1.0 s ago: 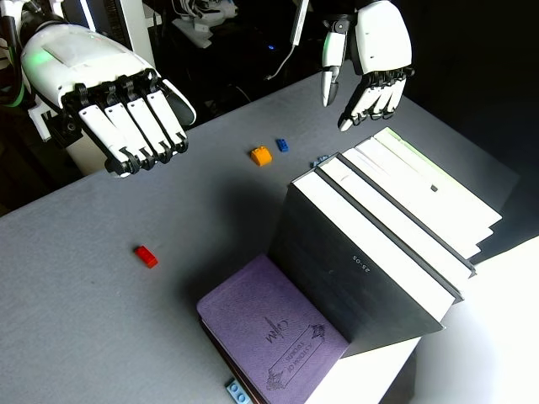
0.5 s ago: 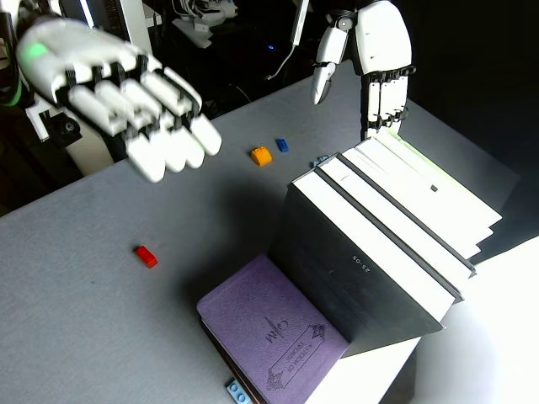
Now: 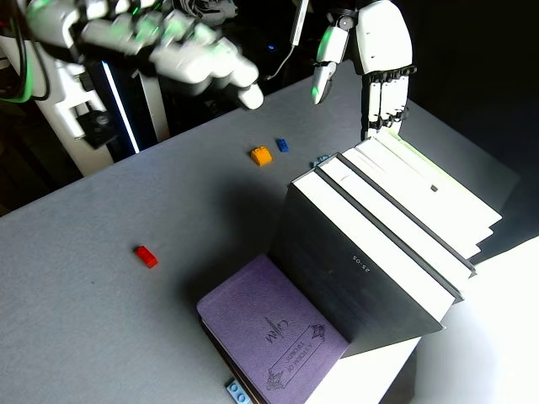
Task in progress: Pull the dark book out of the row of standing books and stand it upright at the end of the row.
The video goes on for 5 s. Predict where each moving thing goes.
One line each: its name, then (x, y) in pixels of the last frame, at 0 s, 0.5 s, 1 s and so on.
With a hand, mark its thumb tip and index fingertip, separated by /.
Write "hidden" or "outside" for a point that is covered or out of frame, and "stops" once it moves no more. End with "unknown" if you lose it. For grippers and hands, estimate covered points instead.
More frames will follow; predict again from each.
dark hardcover book: (370, 245) (370, 245) (370, 245) (370, 245) (368, 244) (347, 221) (333, 217) (319, 213) (305, 209) (301, 217) (295, 222)
left robot hand: (198, 72)/(253, 104) (226, 67)/(284, 142) (267, 81)/(316, 154) (307, 94)/(349, 166) (282, 99)/(329, 169) (248, 80)/(297, 145) (232, 89)/(272, 146) (215, 98)/(246, 148) (198, 108)/(221, 150) (190, 122)/(205, 162) (184, 136)/(190, 173)

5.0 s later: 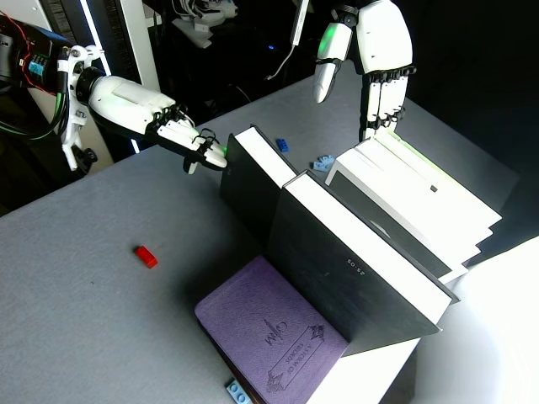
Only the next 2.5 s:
dark hardcover book: (295, 222) (284, 229) (300, 236) (298, 238) stops
left robot hand: (184, 136)/(190, 173) (172, 146)/(176, 181) (191, 146)/(195, 186) (186, 137)/(188, 178) (181, 120)/(177, 166) (183, 115)/(167, 166)

